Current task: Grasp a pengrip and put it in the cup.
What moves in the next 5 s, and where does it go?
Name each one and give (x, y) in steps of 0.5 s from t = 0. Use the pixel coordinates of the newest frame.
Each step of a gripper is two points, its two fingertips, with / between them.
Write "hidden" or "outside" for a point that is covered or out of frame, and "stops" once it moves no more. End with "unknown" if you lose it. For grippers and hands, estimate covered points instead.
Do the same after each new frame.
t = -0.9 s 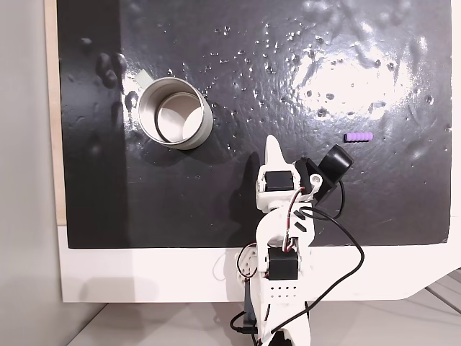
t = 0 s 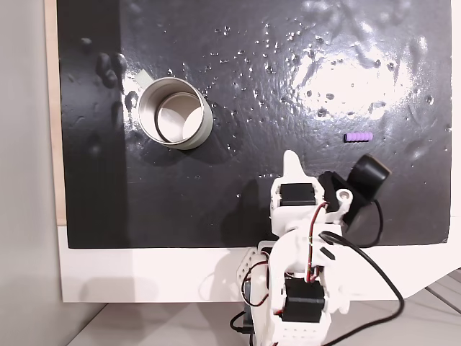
purple pen grip: (358, 136) hidden hidden (358, 136) (358, 141) (359, 148) (359, 155) (375, 151) (381, 144) hidden hidden
gripper: (291, 151)/(291, 151) (325, 158)/(327, 144) (355, 165)/(357, 139) (373, 150)/(376, 126) (367, 145)/(369, 123) (357, 154)/(357, 135) (358, 160)/(358, 157) (375, 151)/(375, 150) (381, 141)/(381, 140) (315, 123)/(315, 122) (233, 102)/(232, 100)

